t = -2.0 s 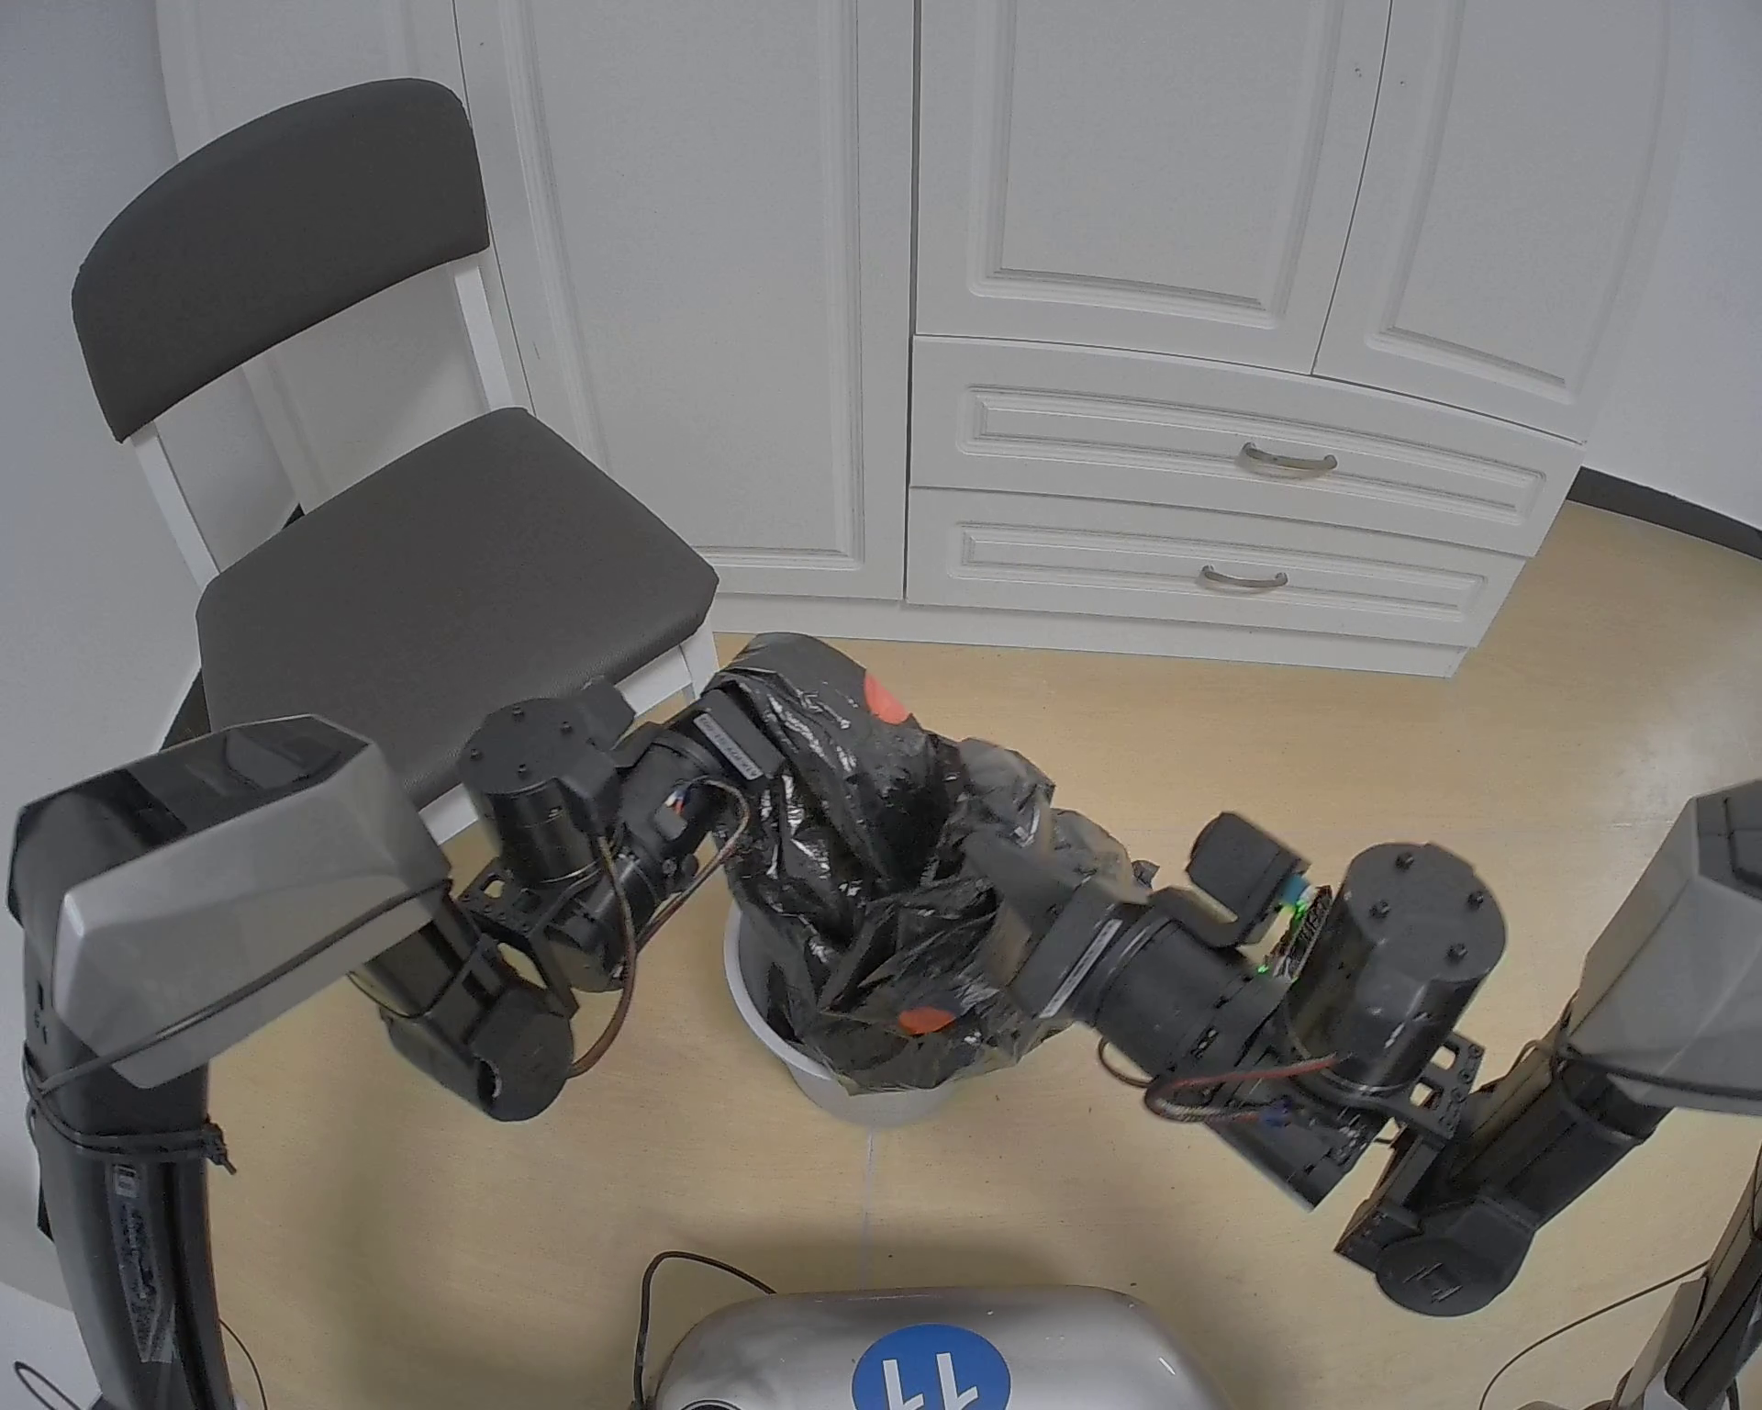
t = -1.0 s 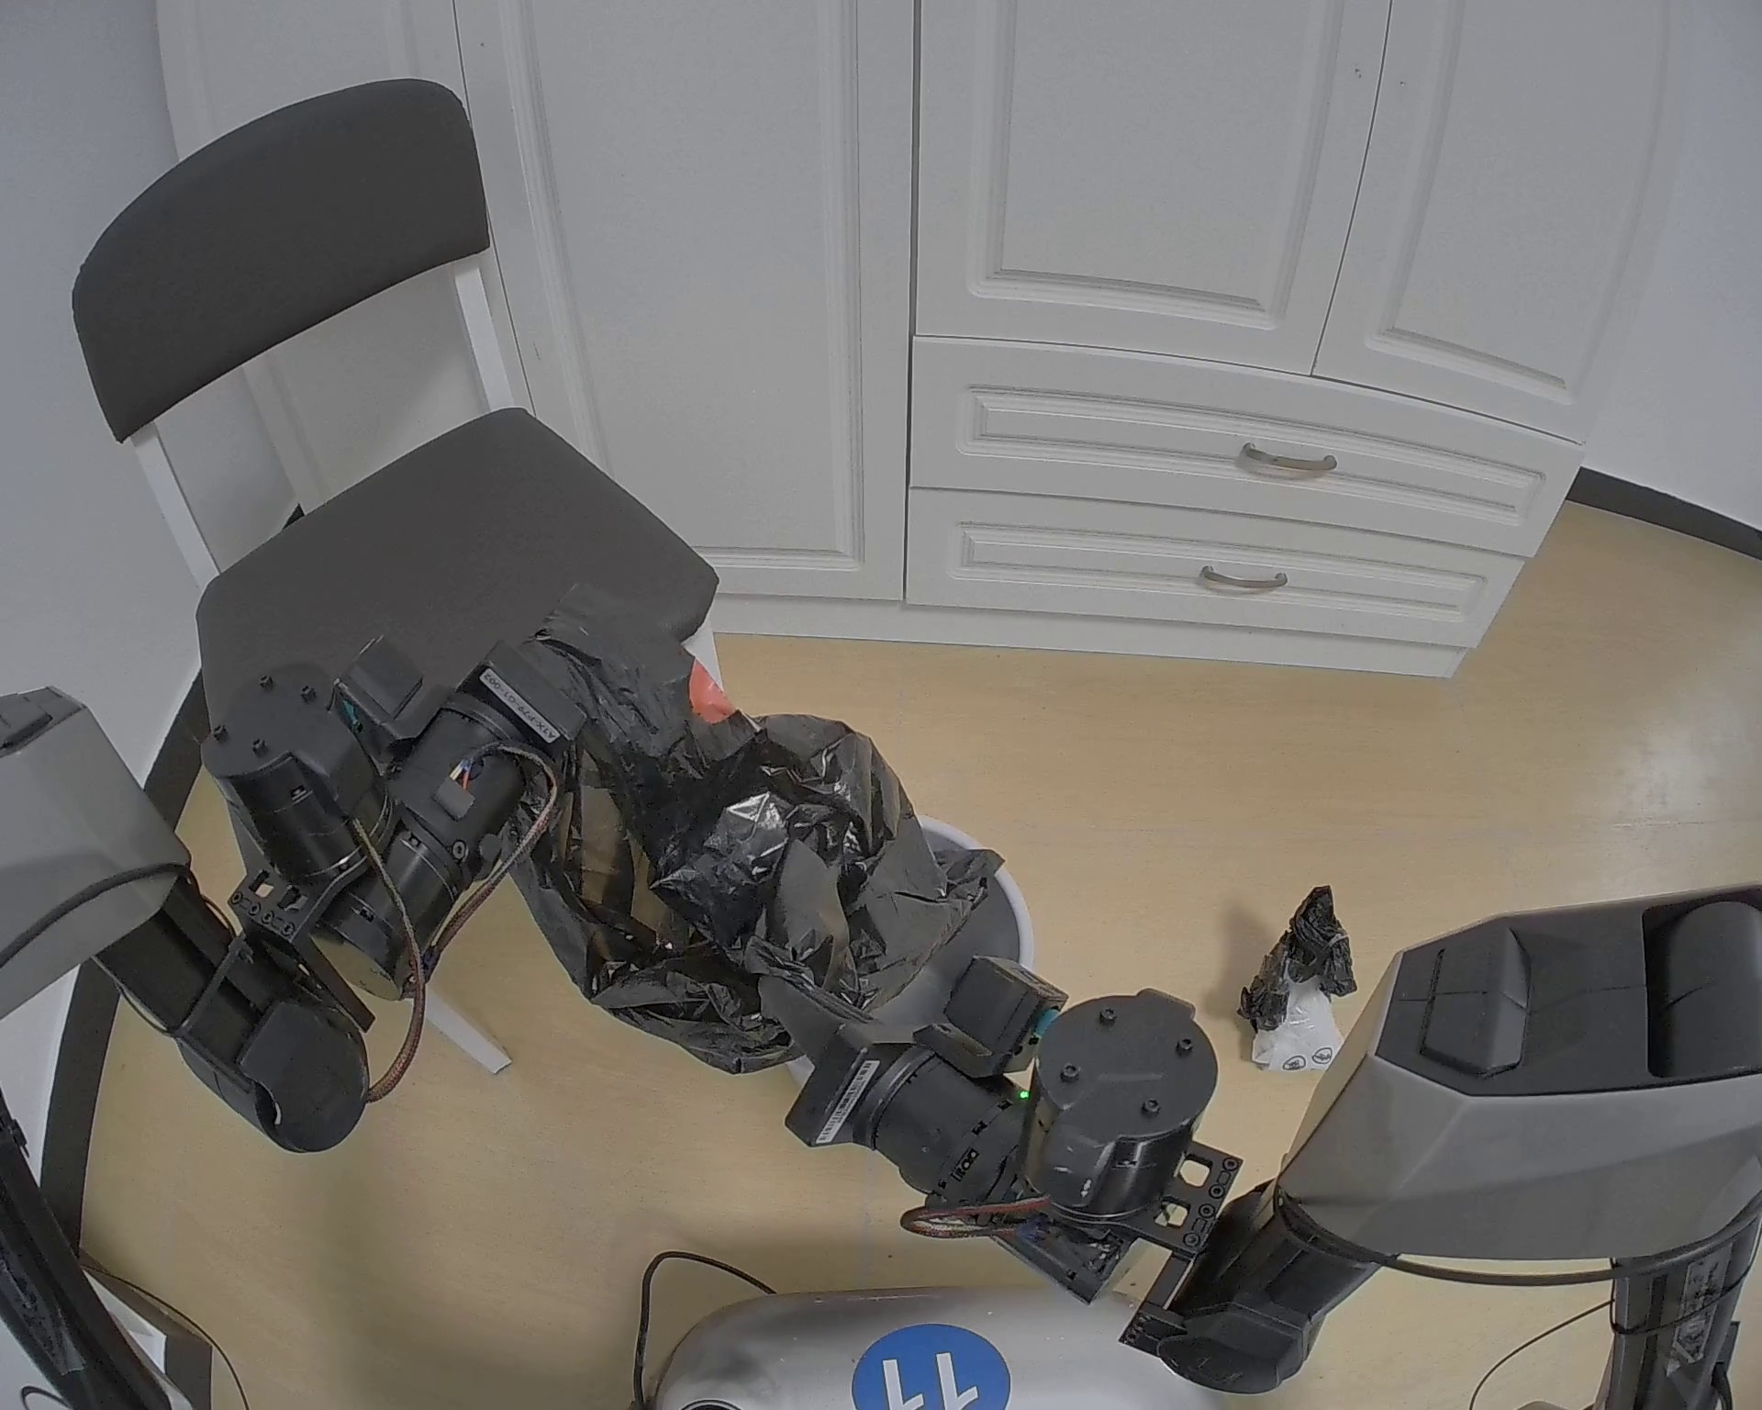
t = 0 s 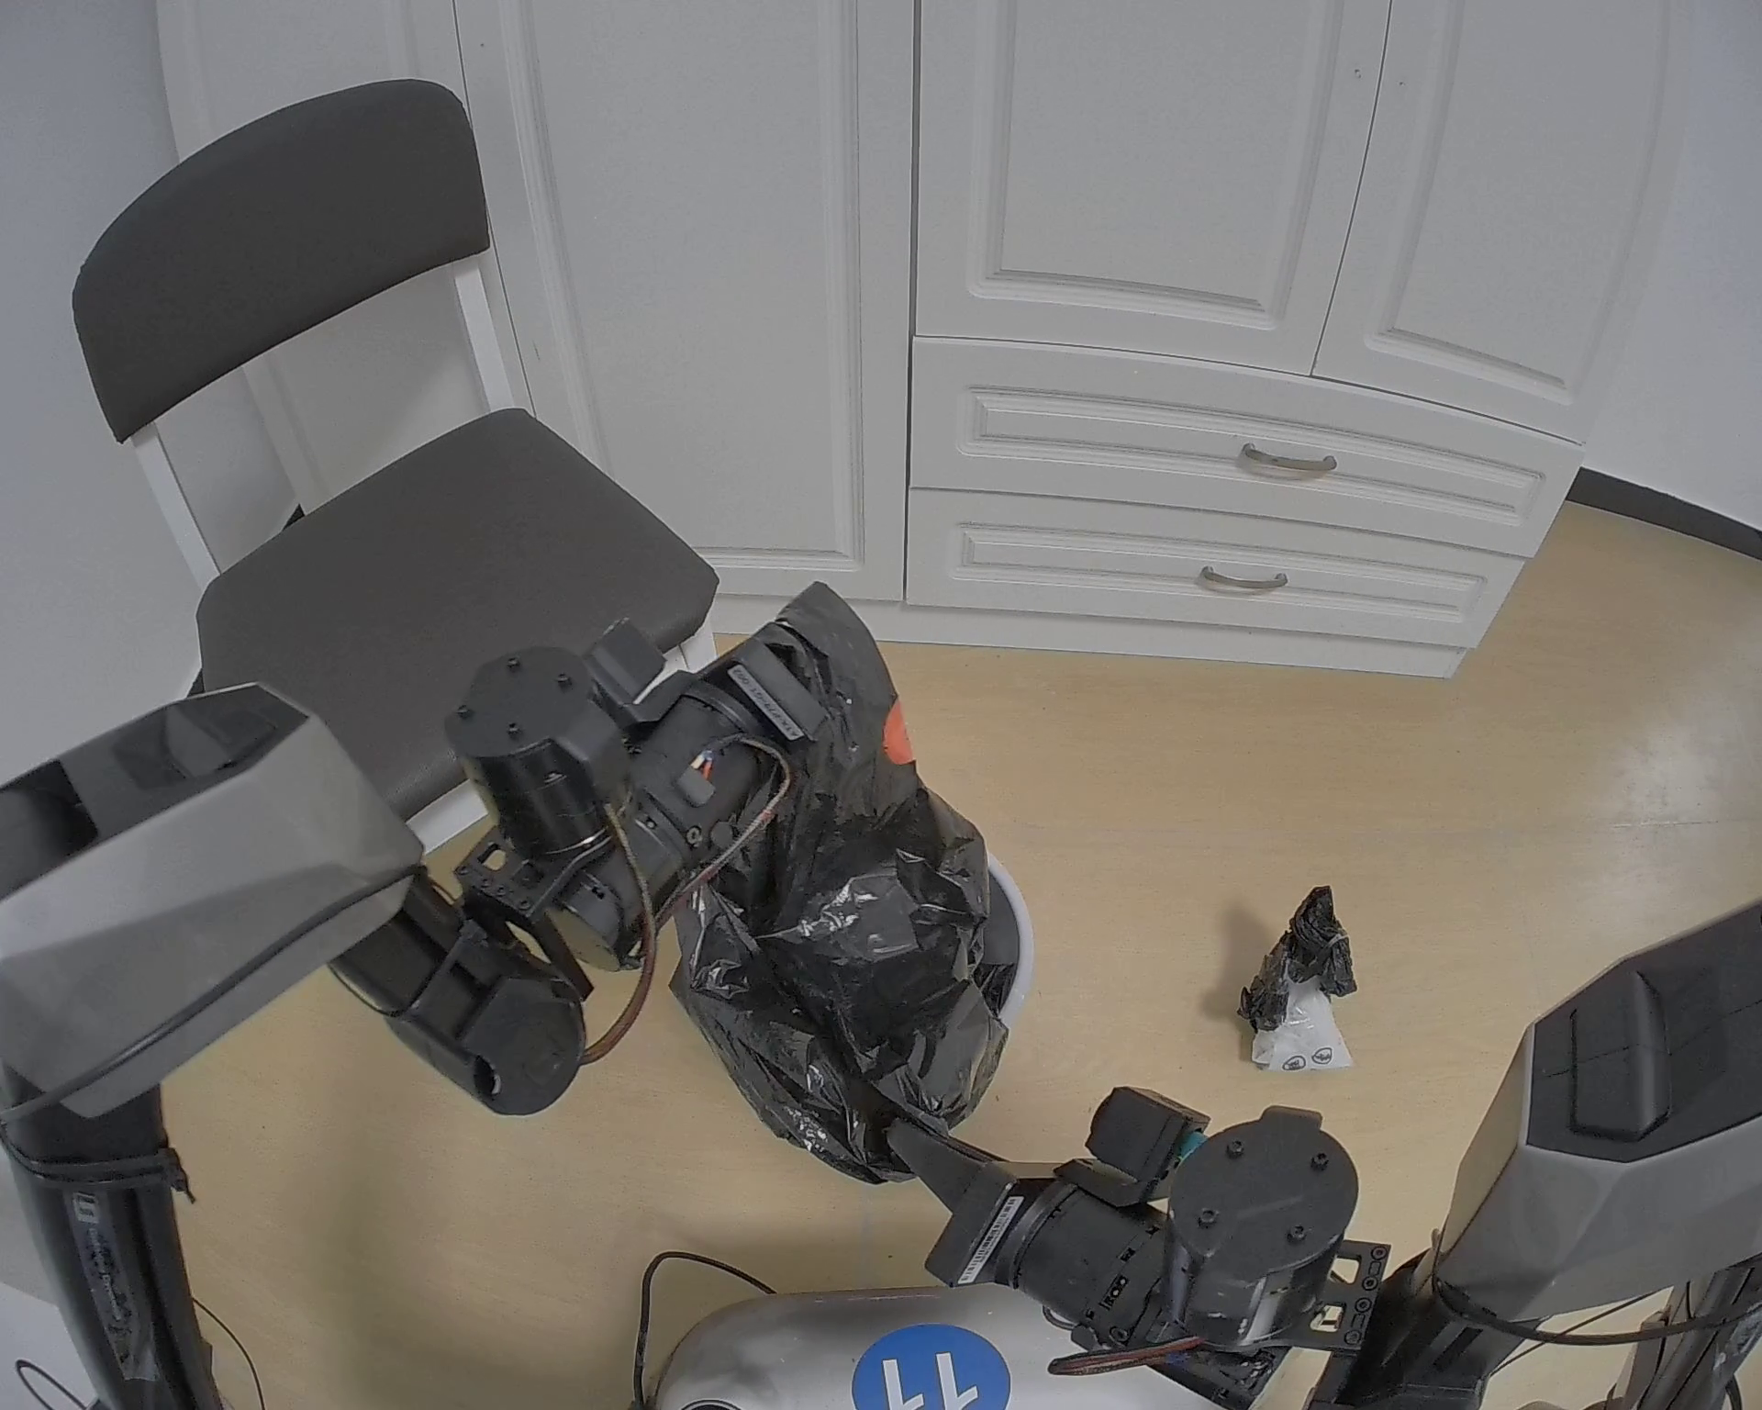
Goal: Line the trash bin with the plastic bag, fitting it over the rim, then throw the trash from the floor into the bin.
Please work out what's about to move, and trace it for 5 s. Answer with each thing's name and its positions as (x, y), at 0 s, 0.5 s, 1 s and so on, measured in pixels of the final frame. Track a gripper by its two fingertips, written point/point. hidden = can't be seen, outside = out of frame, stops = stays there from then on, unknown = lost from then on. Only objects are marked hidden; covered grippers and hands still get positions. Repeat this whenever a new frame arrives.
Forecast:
black plastic trash bag: (842, 920) (878, 914) (908, 901) (920, 902) (886, 896) (830, 886) (837, 901) (874, 924) (879, 934) (873, 943) (873, 967)
robot's left gripper: (806, 621)/(811, 617) (858, 669)/(864, 667) (898, 676)/(903, 673) (899, 705)/(904, 703) (839, 707)/(844, 704) (715, 709)/(720, 705) (710, 729)/(716, 725) (814, 763)/(820, 761) (764, 806)/(769, 805) (673, 818)/(678, 816) (605, 881)/(611, 880)
robot's right gripper: (898, 1131)/(905, 1132) (910, 1086)/(916, 1087) (1086, 953)/(1091, 956) (1146, 905)/(1151, 908) (1050, 897)/(1055, 899) (886, 899)/(891, 900) (926, 933)/(931, 934) (1006, 911)/(1010, 912) (1023, 902)/(1028, 903) (1100, 894)/(1106, 895) (1155, 975)/(1160, 974)

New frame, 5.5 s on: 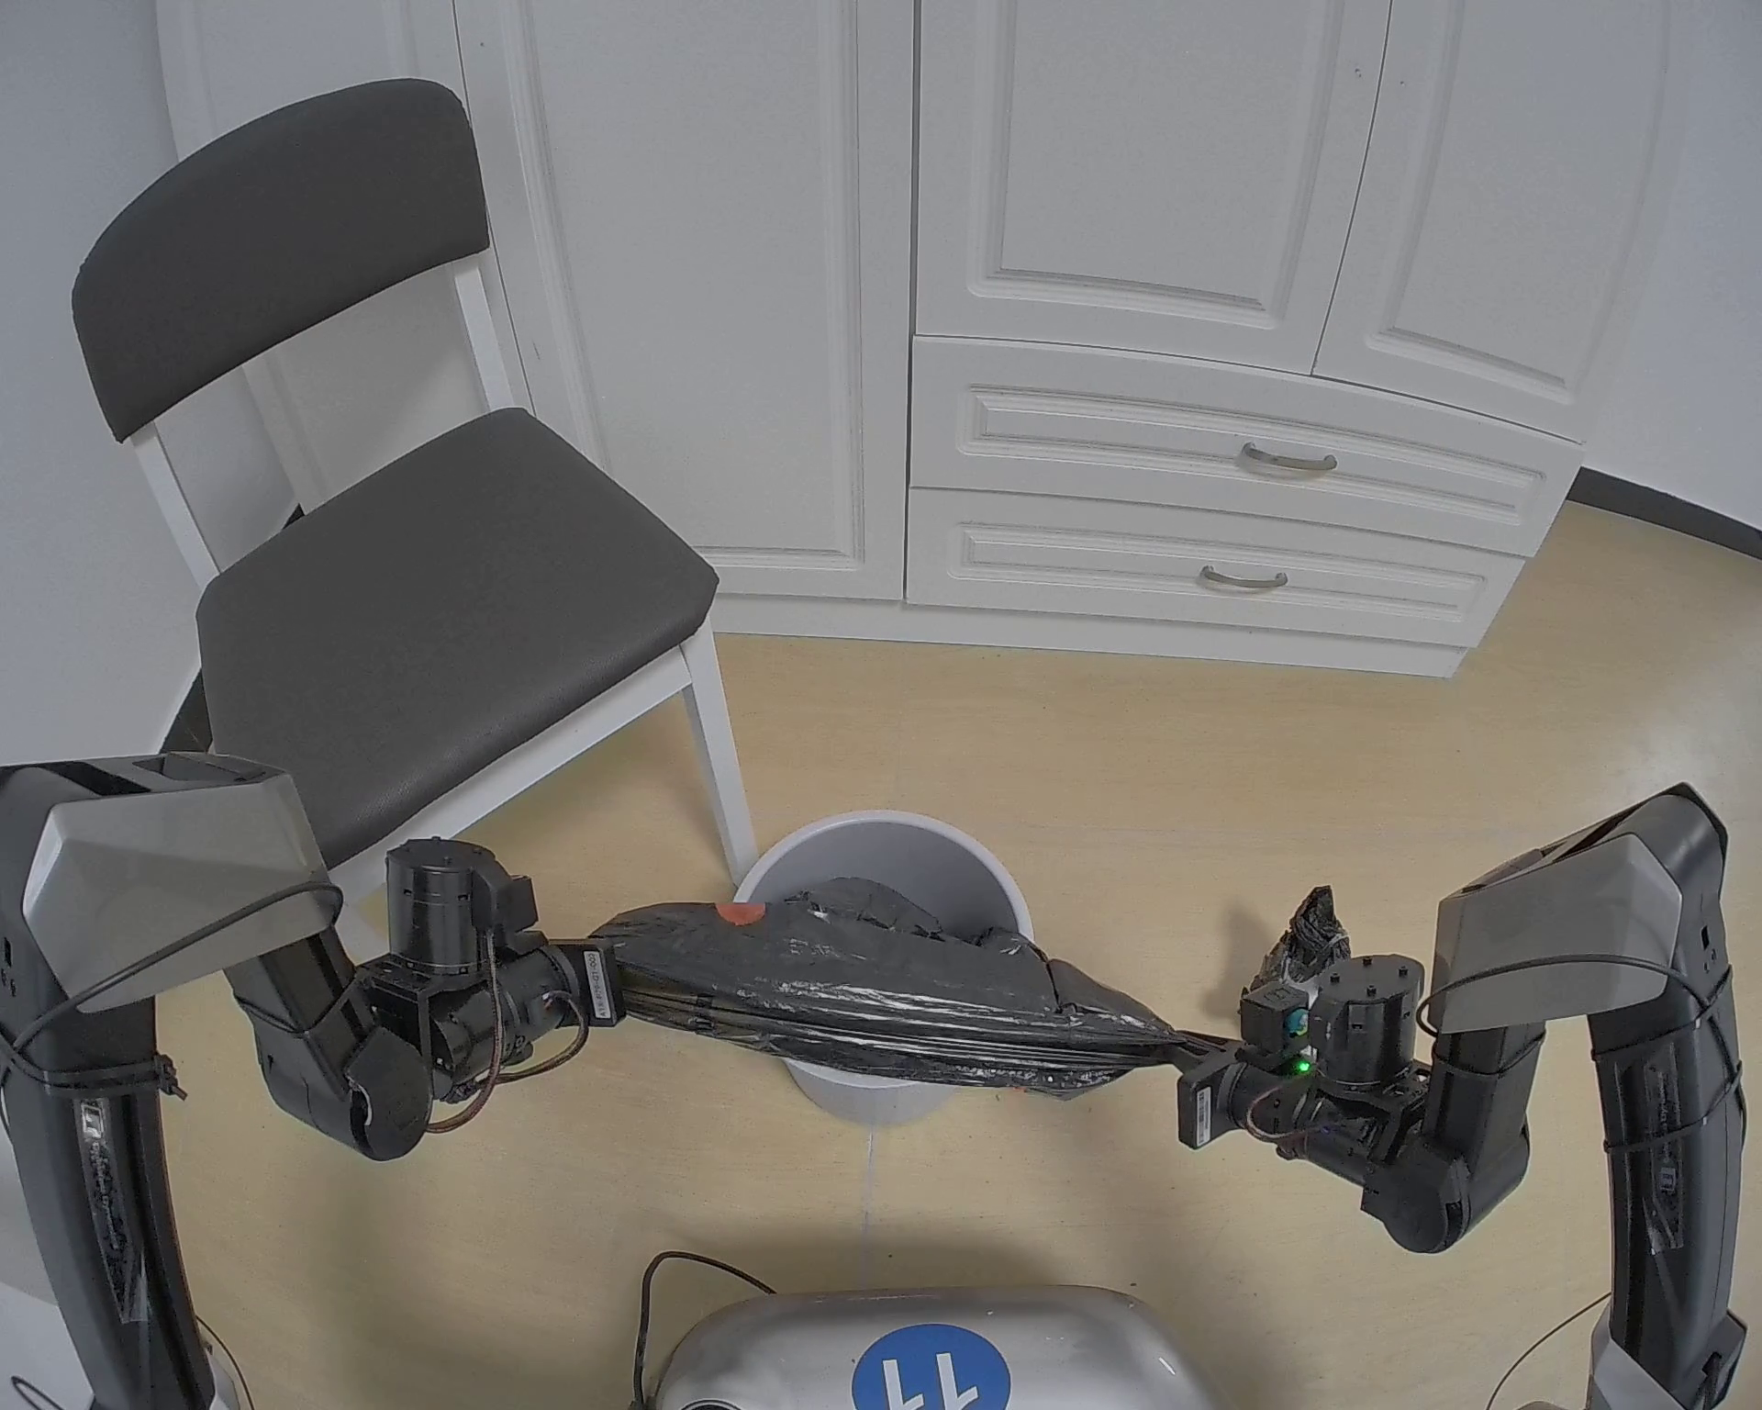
robot's left gripper: (599, 944)/(605, 944) (604, 962)/(611, 962) (635, 993)/(641, 993) (651, 971)/(657, 970) (650, 967)/(656, 967) (644, 950)/(650, 949) (645, 922)/(654, 922) (576, 935)/(697, 957) (528, 933)/(650, 1011) (506, 897)/(633, 993) (505, 762)/(652, 861)
robot's right gripper: (1170, 1044)/(1176, 1041) (1178, 1059)/(1183, 1055) (1149, 1057)/(1154, 1054) (1133, 1060)/(1138, 1057) (1115, 1076)/(1160, 1055) (1132, 1071)/(1242, 993) (1158, 1046)/(1286, 928) (1171, 1029)/(1304, 909) (1174, 1029)/(1307, 909) (1168, 1041)/(1299, 920) (1016, 966)/(1171, 863)

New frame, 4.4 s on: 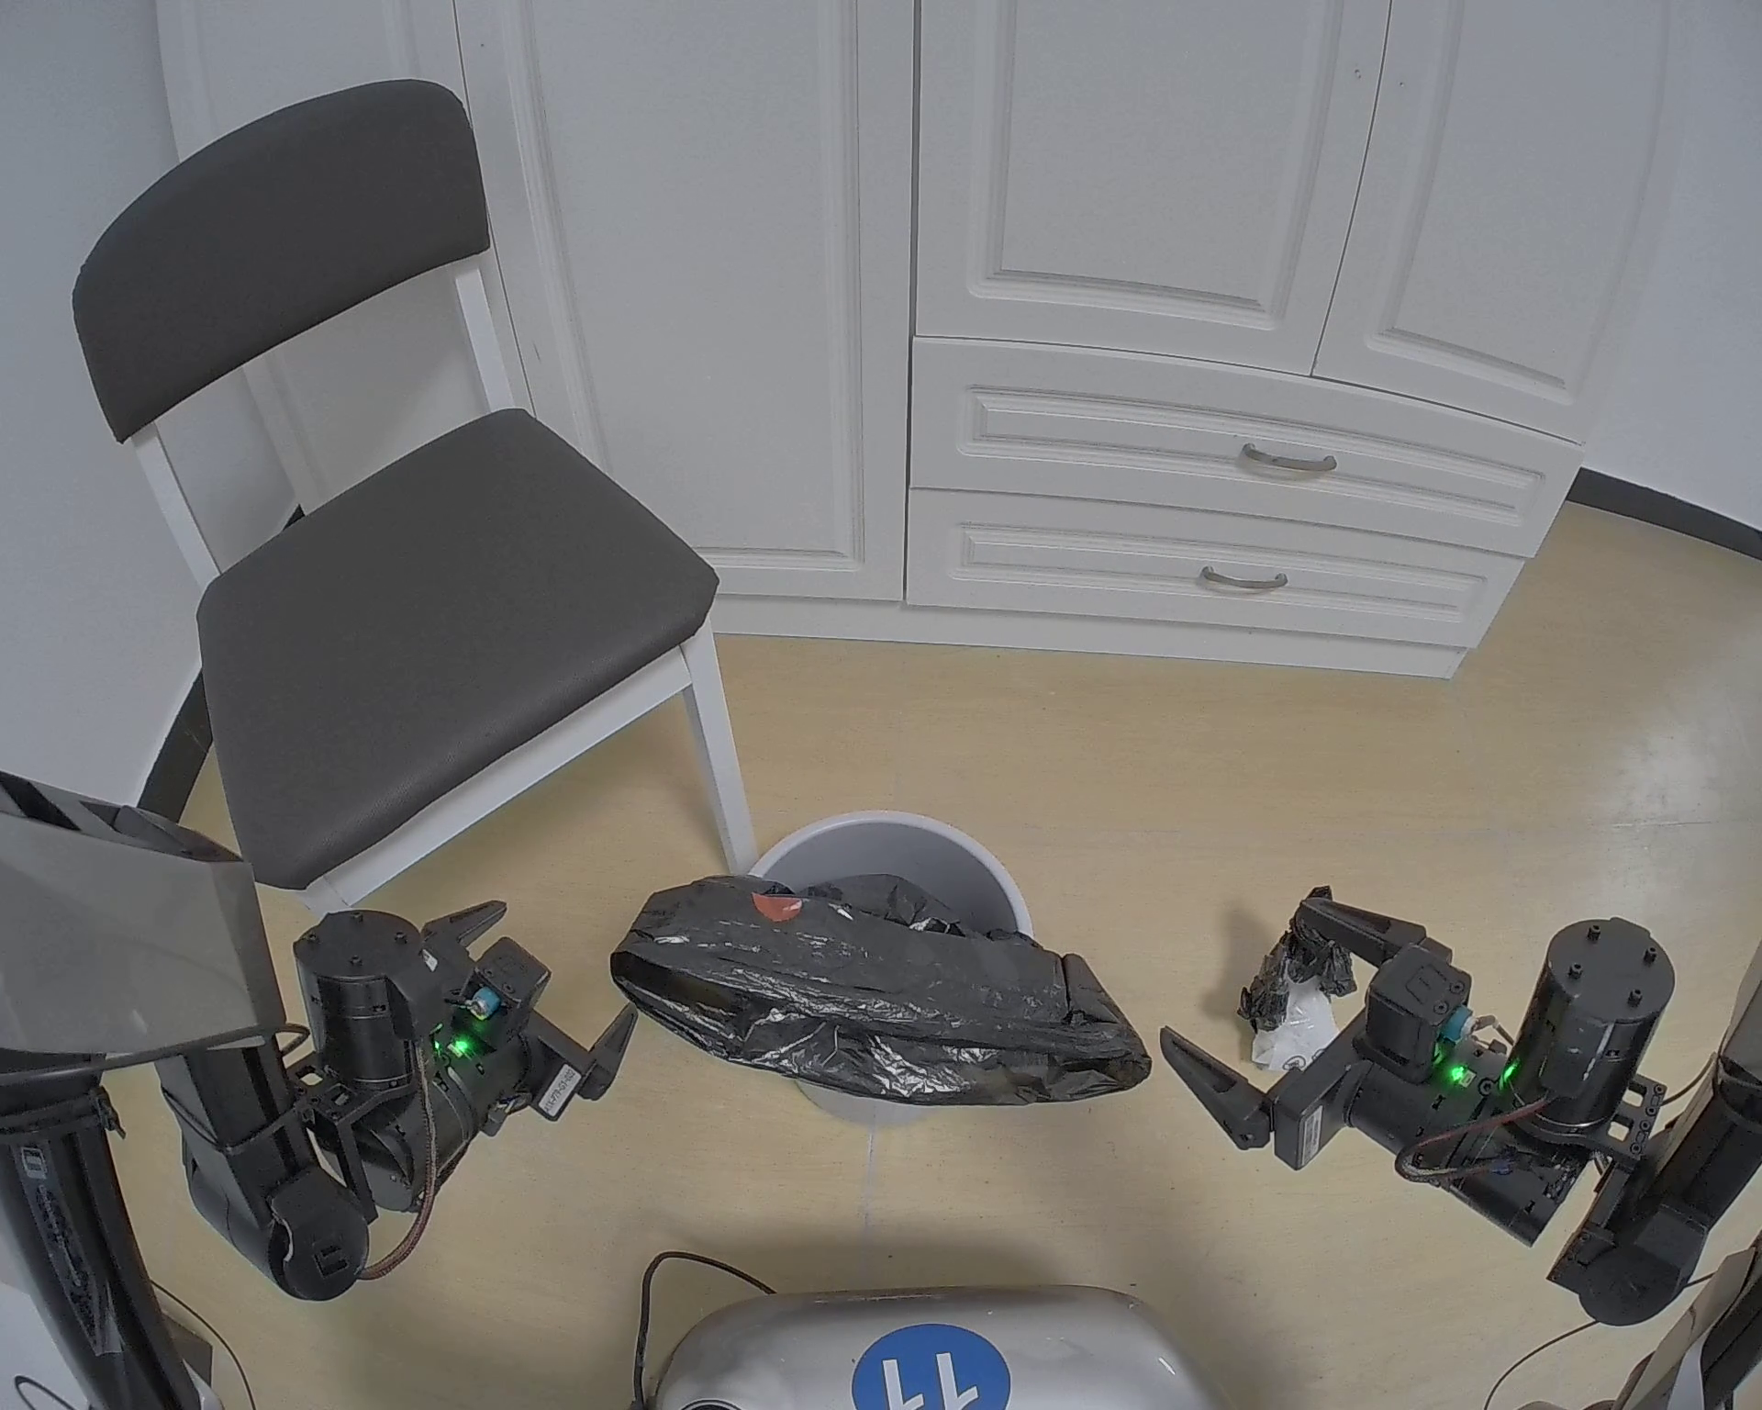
black plastic trash bag: (876, 994) (876, 994) (876, 994) (876, 994) (876, 994) (867, 967) (869, 920) stops
robot's left gripper: (501, 911)/(626, 1007) (515, 795)/(657, 894) (423, 617)/(579, 683) (308, 507)/(453, 541) (299, 497)/(442, 527) (303, 500)/(446, 531) (310, 510)/(453, 542) (323, 525)/(467, 560) (379, 573)/(521, 618) (572, 809)/(697, 858) (609, 901)/(734, 894)
robot's right gripper: (1172, 1034)/(1304, 912) (1063, 997)/(1213, 894) (906, 1025)/(1034, 902) (848, 1092)/(952, 979) (861, 1030)/(959, 949) (913, 853)/(919, 850) (916, 748)/(923, 746) (865, 742)/(967, 718) (851, 822)/(983, 768) (969, 912)/(1116, 908) (1022, 925)/(1153, 938)

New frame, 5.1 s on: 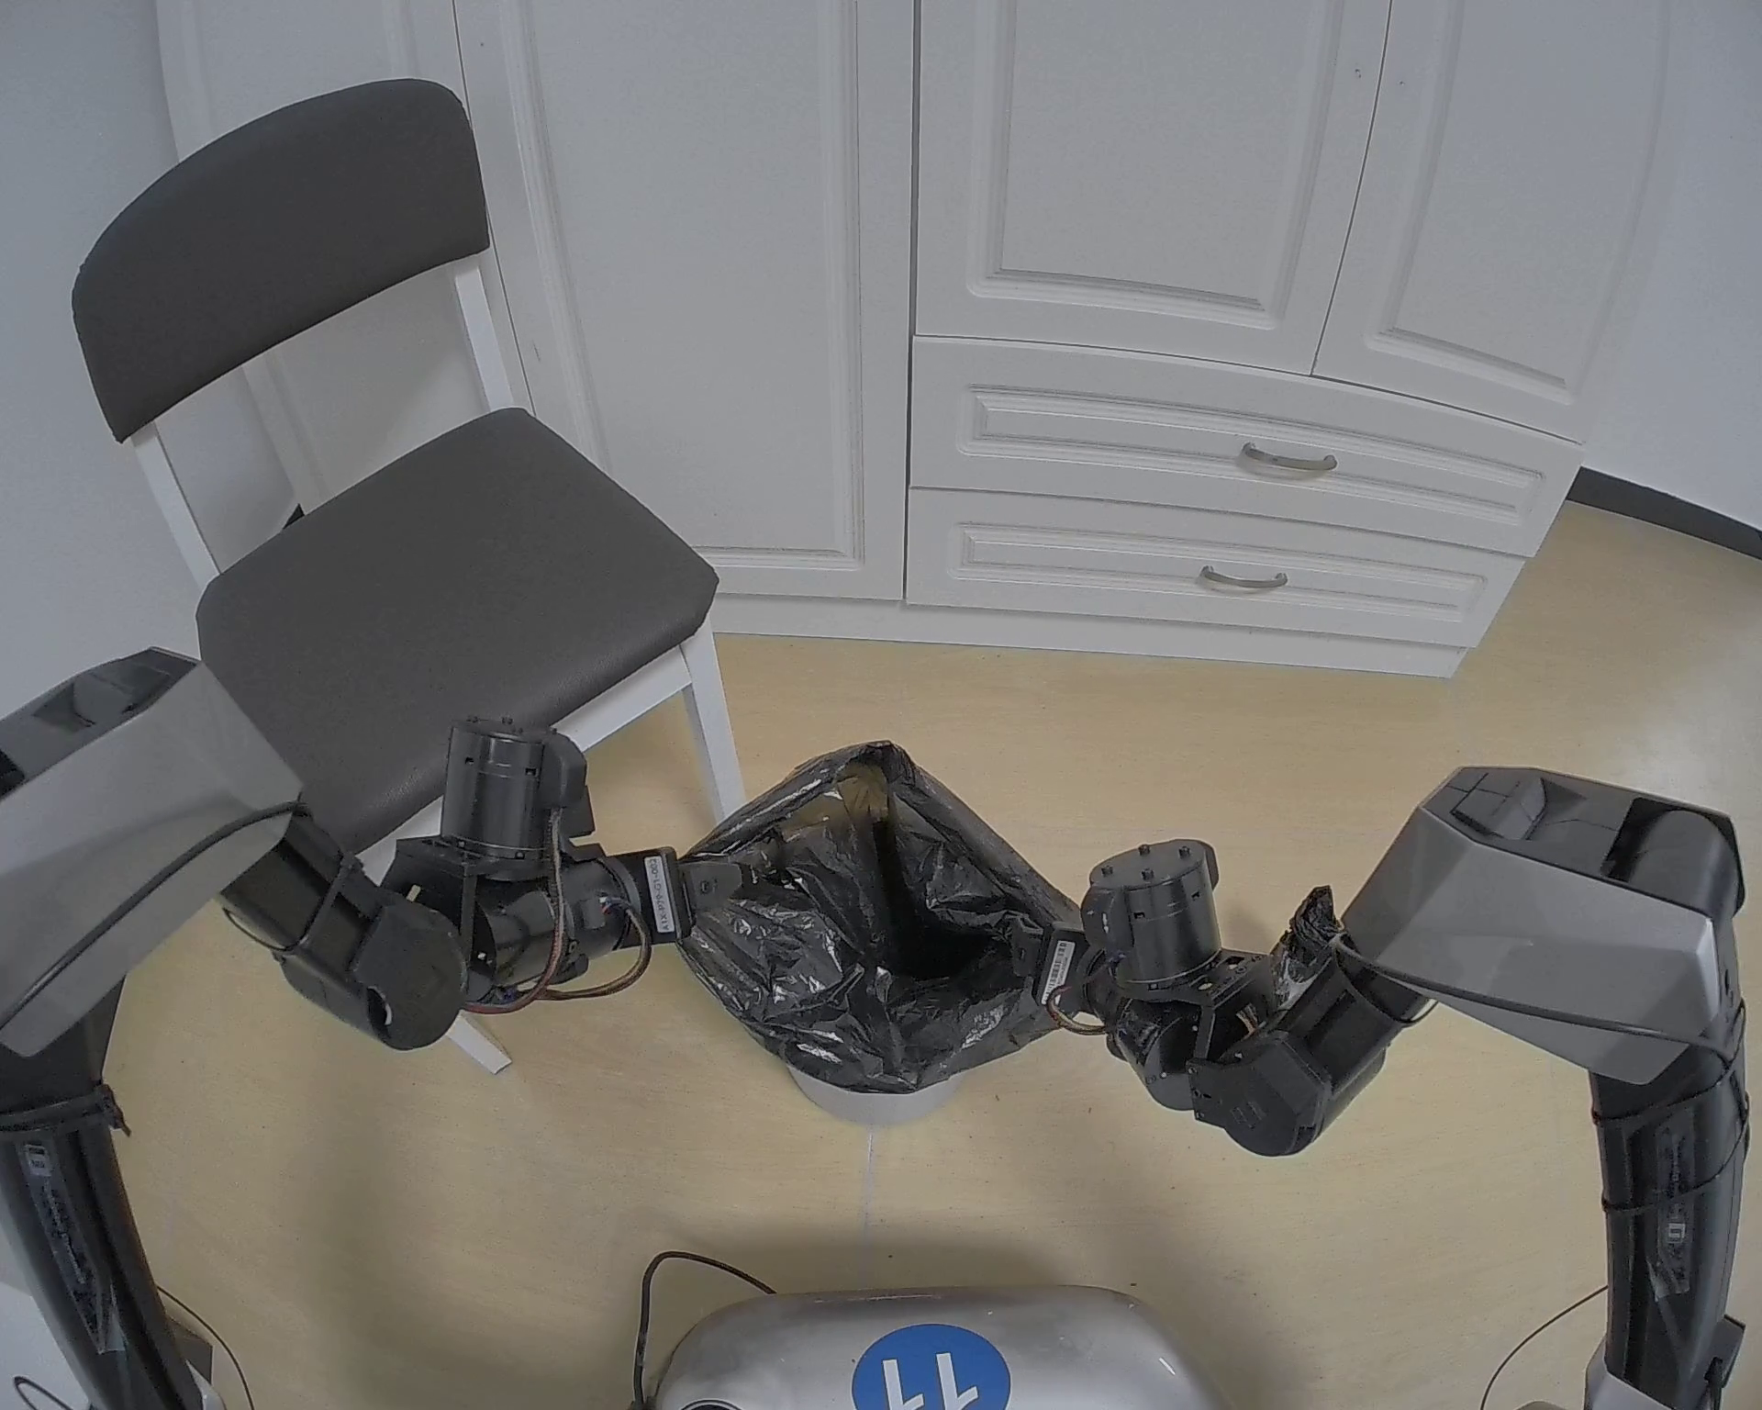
black plastic trash bag: (870, 917) (878, 917) (881, 914) (881, 912) (884, 920) (884, 925) (884, 931) (884, 935) (879, 940) (874, 945) (870, 956)
robot's left gripper: (607, 889)/(731, 871) (620, 899)/(735, 868) (618, 875)/(725, 828) (627, 865)/(726, 806) (627, 856)/(720, 792) (637, 860)/(728, 798) (624, 881)/(715, 823) (623, 891)/(716, 837) (599, 913)/(698, 871) (591, 914)/(692, 872) (590, 938)/(706, 922)
robot's right gripper: (1028, 920)/(1155, 937) (1050, 874)/(1161, 910) (1057, 839)/(1161, 881) (1058, 807)/(1156, 854) (1065, 799)/(1160, 848) (1057, 803)/(1150, 851) (1059, 820)/(1151, 867) (1063, 834)/(1156, 879) (1069, 863)/(1165, 903) (1082, 852)/(1181, 893) (1020, 898)/(1139, 920)

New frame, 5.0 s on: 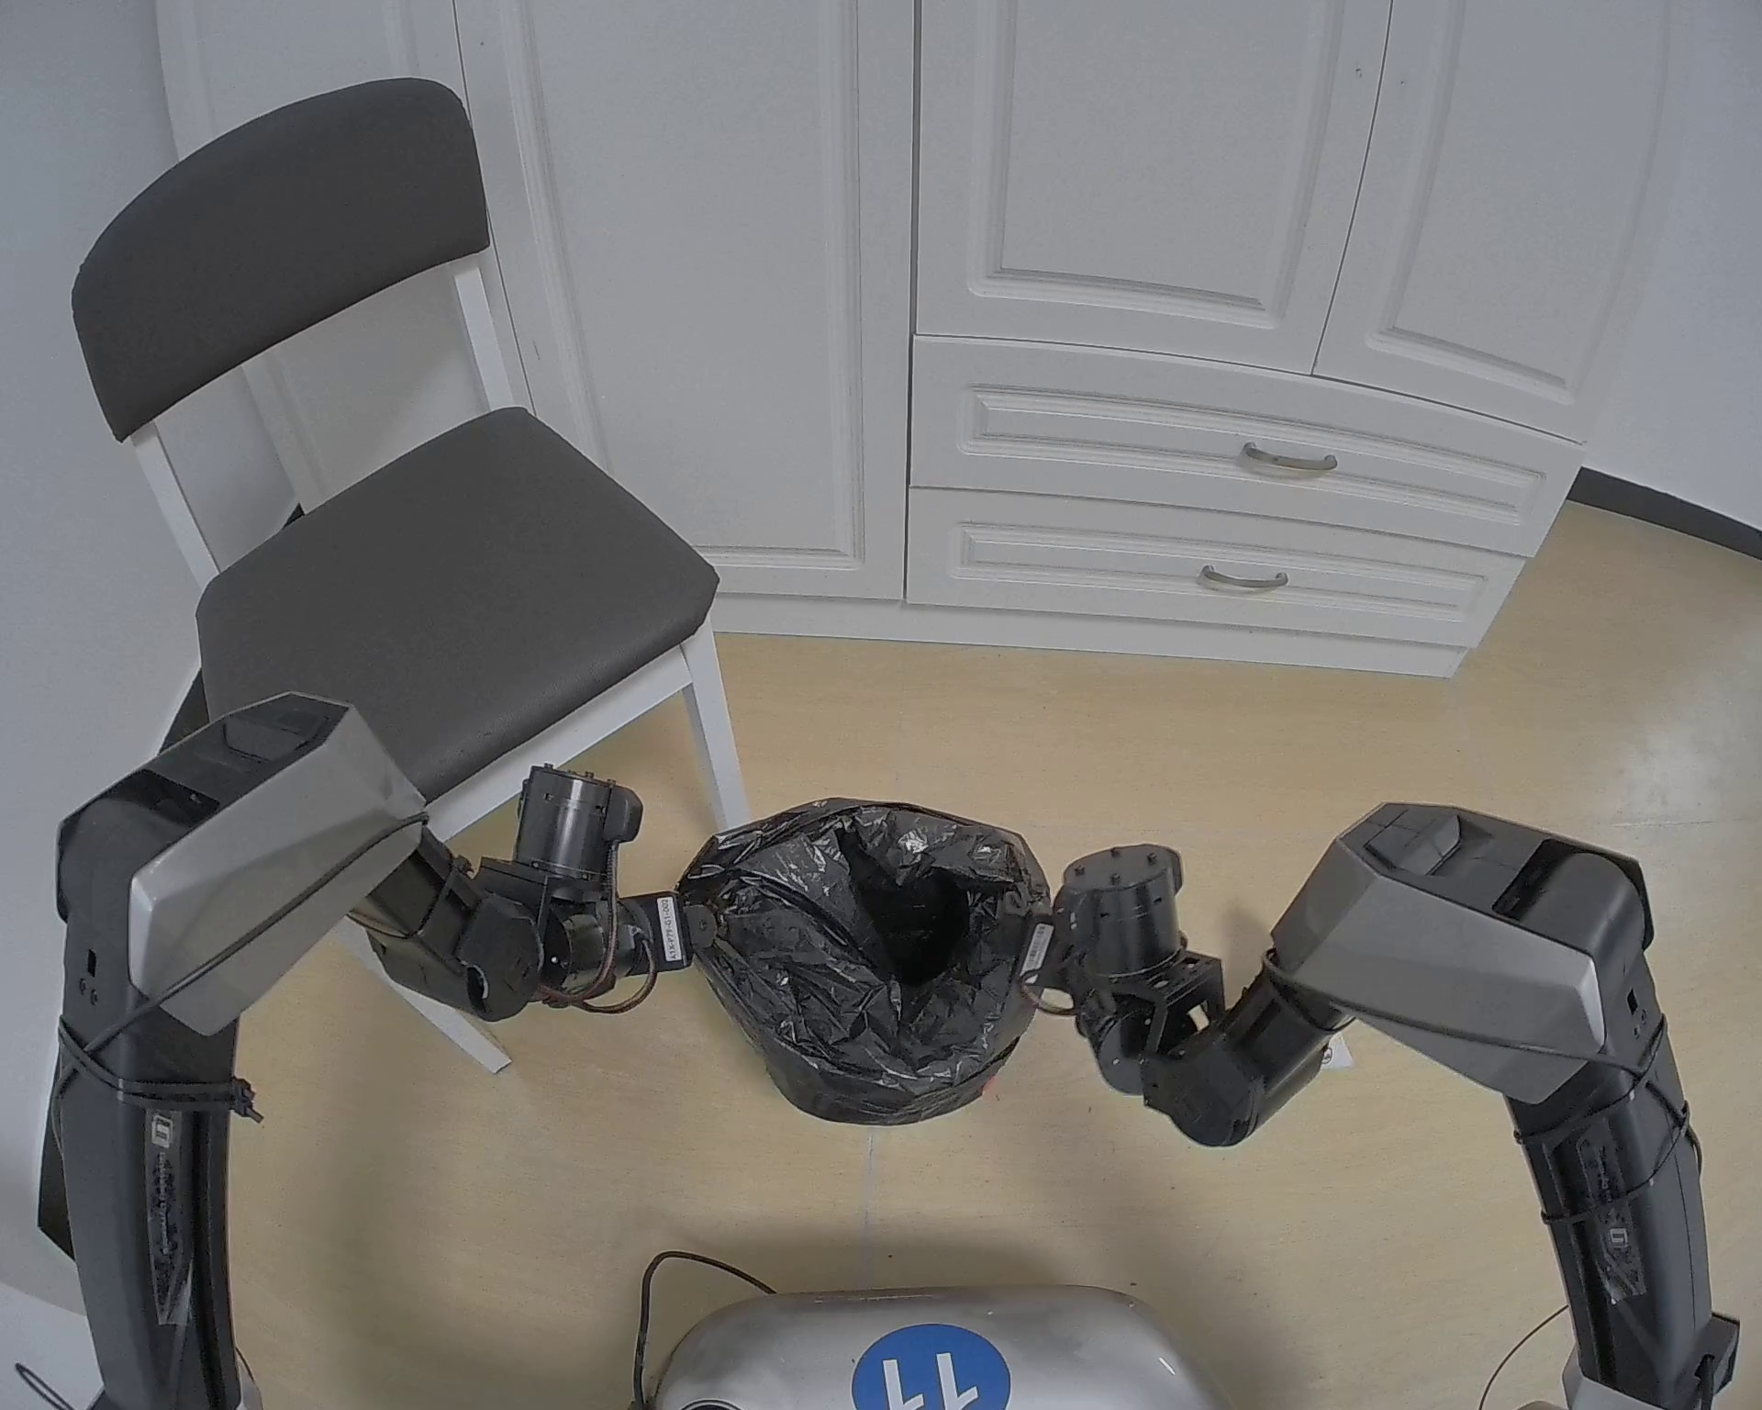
robot's left gripper: (590, 938)/(706, 922) (587, 915)/(706, 900) (587, 912)/(706, 898) (590, 912)/(710, 898) (593, 912)/(714, 898) (601, 908)/(721, 894) (688, 872)/(809, 902) (756, 851)/(837, 939) (797, 892)/(860, 989) (831, 922)/(841, 938) (817, 952)/(821, 957)
robot's right gripper: (1020, 898)/(1139, 920) (1002, 932)/(1121, 949) (1068, 941)/(1187, 951) (1077, 959)/(1195, 966) (1046, 930)/(1158, 952) (1059, 882)/(1161, 922) (1075, 885)/(1186, 913) (1095, 888)/(1217, 898) (1117, 862)/(1242, 869) (1120, 854)/(1245, 861) (1114, 892)/(1242, 887)

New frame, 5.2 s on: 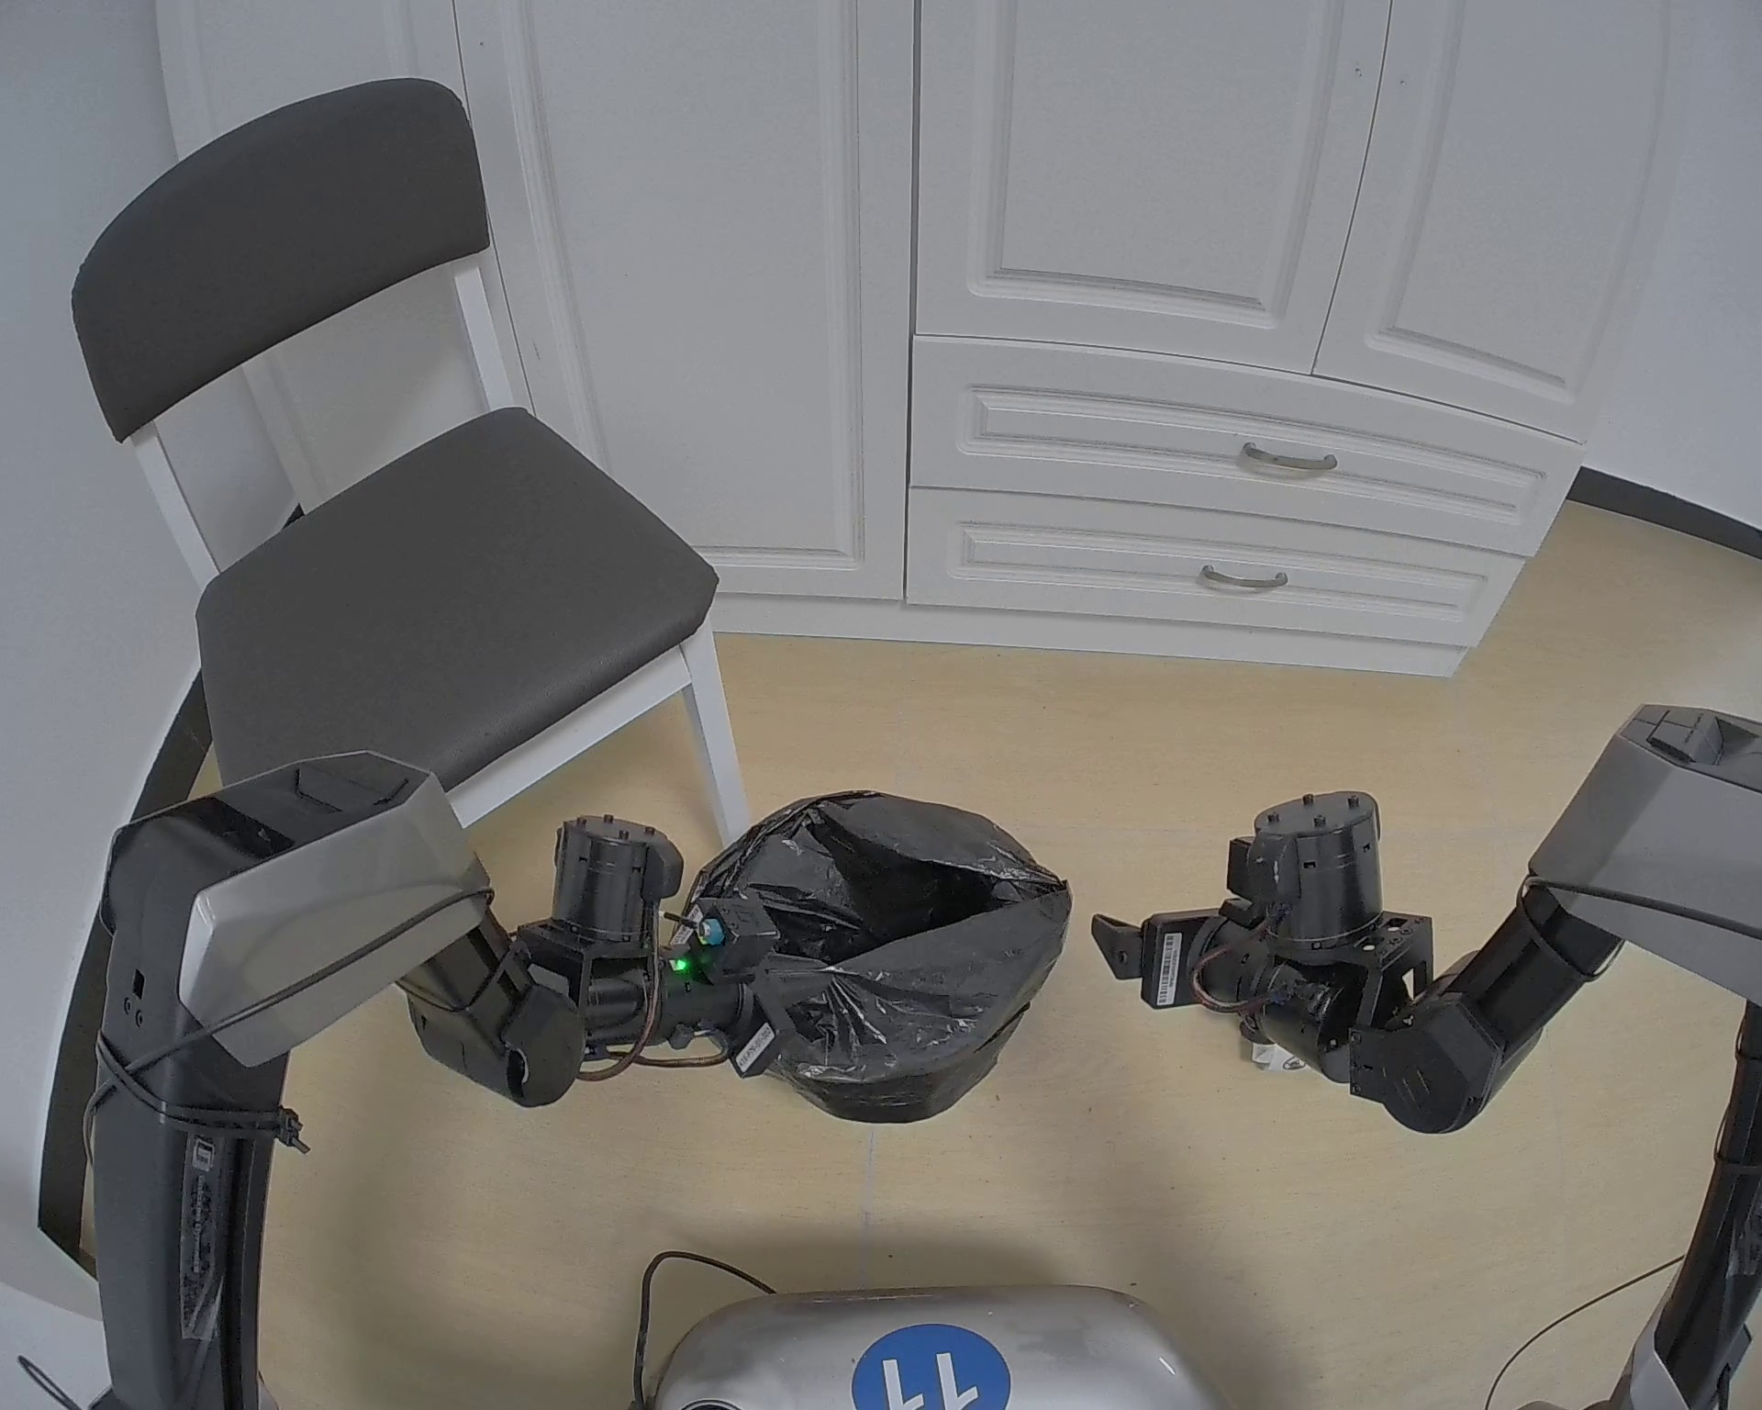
robot's left gripper: (821, 969)/(825, 975) (839, 1045)/(843, 1051) (841, 1096)/(844, 1102) (850, 1111)/(854, 1116) (804, 1084)/(883, 1182) (726, 1003)/(826, 1097) (645, 916)/(762, 985) (615, 898)/(732, 949) (577, 897)/(690, 939) (623, 897)/(739, 935) (602, 905)/(715, 940)
robot's right gripper: (1105, 922)/(1234, 910) (1091, 953)/(1220, 934) (1081, 965)/(1211, 944) stops

